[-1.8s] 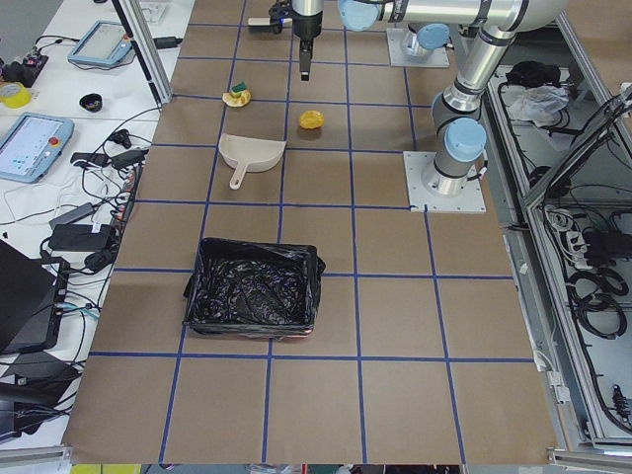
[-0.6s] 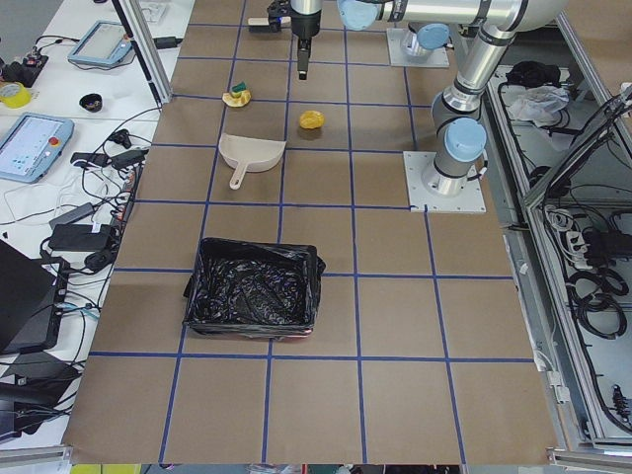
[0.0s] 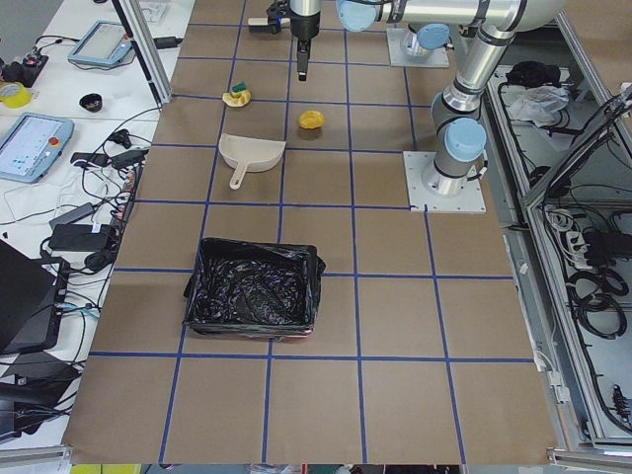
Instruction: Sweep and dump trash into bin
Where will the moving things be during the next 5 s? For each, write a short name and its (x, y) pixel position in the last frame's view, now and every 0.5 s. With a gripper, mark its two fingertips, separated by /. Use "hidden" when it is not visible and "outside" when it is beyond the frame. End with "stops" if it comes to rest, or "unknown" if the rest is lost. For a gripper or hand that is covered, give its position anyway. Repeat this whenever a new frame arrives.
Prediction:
left gripper: (302, 80)/(302, 73) (298, 84)/(299, 78) (294, 89)/(296, 82) (280, 102)/(286, 94) (264, 117)/(274, 108) (245, 129)/(262, 126) (227, 141)/(250, 144) (221, 153)/(246, 156) (223, 163)/(248, 164) (227, 168)/(246, 168) (231, 172)/(244, 172)

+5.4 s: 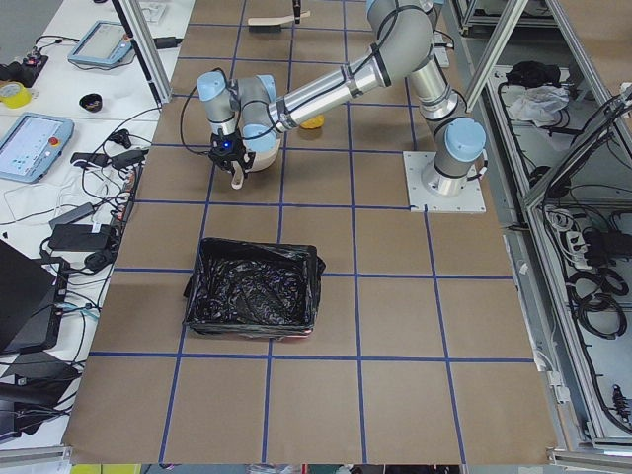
beige dustpan: (249, 155) (242, 149) (237, 140) (234, 131) (235, 124) stops
beige hand brush with black bristles: (273, 22) (273, 21) (272, 19) (269, 22) (265, 29) (262, 43) (260, 61) (259, 79) (260, 91) (262, 102) (261, 96)
left gripper: (234, 175)/(243, 175) (228, 166)/(238, 166) (222, 155)/(233, 155) (221, 147)/(232, 147) (223, 140)/(234, 140) stops
right gripper: (297, 23)/(296, 16) (298, 21)/(297, 15) (298, 19)/(297, 13) (295, 22)/(294, 16) (290, 31)/(290, 24) (287, 45)/(287, 38) (285, 63)/(285, 57) (283, 81)/(283, 75) (283, 94)/(283, 87) (283, 105)/(283, 97) (283, 98)/(283, 91)

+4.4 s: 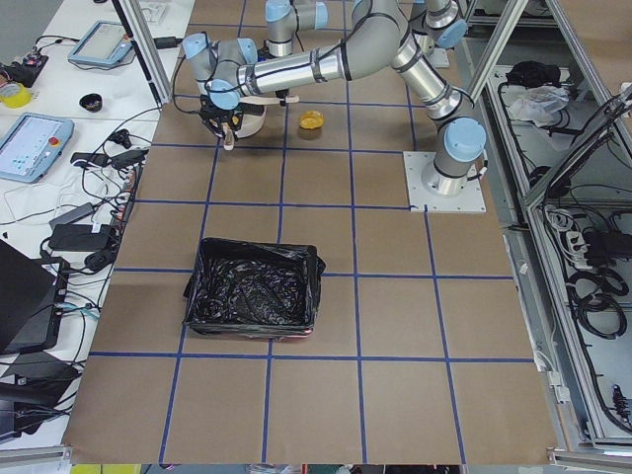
beige dustpan: (237, 122) (237, 123) (237, 123) (238, 125) (239, 127) (239, 132) (240, 138) (241, 141) (243, 137) (246, 132) (250, 131)
beige hand brush with black bristles: (262, 103) (261, 96) (260, 90) (260, 87) (260, 85) (262, 86) (267, 90) (270, 93) (272, 95) (274, 97) (281, 97)
left gripper: (223, 136)/(234, 136) (221, 139)/(232, 140) (220, 143)/(230, 144) (219, 145)/(229, 147) (219, 146)/(230, 148) (221, 150)/(232, 152) (223, 155)/(234, 157) (226, 158)/(237, 159) (227, 153)/(238, 154) (229, 149)/(240, 150) (233, 149)/(244, 150)
right gripper: (282, 106)/(282, 98) (283, 99)/(283, 92) (284, 91)/(284, 85) (284, 88)/(284, 82) (284, 86)/(284, 80) (287, 87)/(287, 81) (291, 91)/(291, 85) (295, 95)/(295, 89) (296, 97)/(296, 90) (297, 99)/(297, 92) (303, 99)/(303, 92)

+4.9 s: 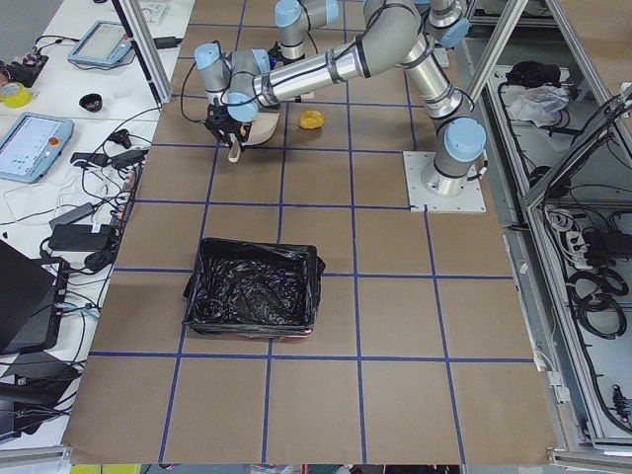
beige dustpan: (248, 129) (257, 137) (267, 144) (285, 150) (304, 153) (305, 148) (305, 143) (303, 140) (300, 138) (294, 137) (285, 144)
beige hand brush with black bristles: (275, 99) (295, 92) (314, 85) (330, 92) (344, 103) (342, 110) (340, 117) (340, 112) (342, 99) (339, 87) (322, 72)
orange-yellow toy potato: (311, 119) (311, 119) (311, 119) (311, 119) (311, 120) (312, 125) (312, 130) (311, 130) (308, 127) (304, 125) (297, 131)
yellow and green sponge piece: hidden hidden hidden hidden hidden hidden (302, 141) (302, 139) (301, 135) (297, 133) (288, 138)
left gripper: (230, 146)/(241, 147) (241, 156)/(252, 157) (252, 166)/(263, 167) (276, 170)/(287, 170) (300, 171)/(311, 171) (301, 165)/(312, 165) (302, 158)/(313, 158) (298, 157)/(309, 157) (291, 158)/(302, 159) (282, 160)/(293, 161) (270, 168)/(281, 169)
right gripper: (297, 101)/(297, 94) (317, 93)/(317, 87) (337, 86)/(337, 80) (353, 93)/(353, 87) (366, 104)/(366, 98) (363, 111)/(363, 105) (360, 119)/(360, 112) (360, 114)/(360, 106) (362, 100)/(362, 93) (361, 87)/(361, 81) (348, 72)/(348, 65)

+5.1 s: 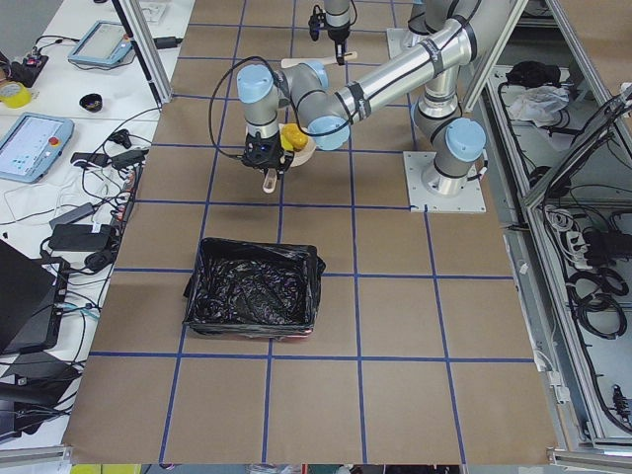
beige dustpan: (282, 149) (279, 178) (276, 206) (270, 236) (262, 267) (255, 298) (252, 312) (251, 319) (248, 319) (241, 311) (238, 299)
beige hand brush with black bristles: (313, 63) (295, 37) (277, 11) (271, 9) (268, 14) (265, 19) stops
orange-yellow toy potato: (295, 136) (296, 167) (296, 197) (291, 227) (284, 258) (277, 289) (275, 300) (275, 304) (271, 300) (263, 288) (269, 287)
yellow and green sponge piece: (285, 142) (282, 171) (278, 200) (272, 231) (264, 262) (257, 293) (254, 305) (253, 310) (250, 307) (245, 297) (242, 297)
pale curved bread piece: hidden hidden hidden hidden hidden (235, 289) hidden hidden hidden (218, 271) hidden
left gripper: (266, 174)/(278, 175) (262, 211)/(274, 212) (258, 248)/(270, 249) (250, 282)/(263, 283) (242, 315)/(255, 316) (233, 347)/(247, 348) (228, 356)/(243, 358) (225, 355)/(241, 358) (216, 346)/(234, 350) (202, 330)/(223, 334) (196, 311)/(217, 317)
right gripper: (341, 64)/(340, 56) outside outside outside outside (289, 21)/(288, 14) (290, 22)/(289, 14) (290, 23)/(289, 15) (289, 23)/(288, 15) (286, 20)/(286, 12) outside

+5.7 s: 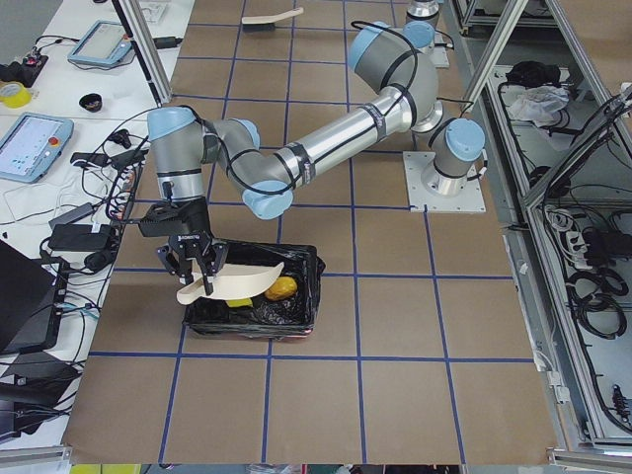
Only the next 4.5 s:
beige dustpan: (234, 281) (231, 248) (233, 208) (233, 186) (232, 170) (232, 154) (235, 151) (239, 151) (245, 150) (250, 153)
left gripper: (190, 283)/(209, 291) (187, 258)/(206, 265) (190, 222)/(206, 228) (197, 203)/(212, 208) (204, 189)/(218, 193) (212, 175)/(225, 178) (218, 170)/(230, 173) (223, 169)/(235, 172) (229, 167)/(240, 169) (232, 169)/(244, 171)

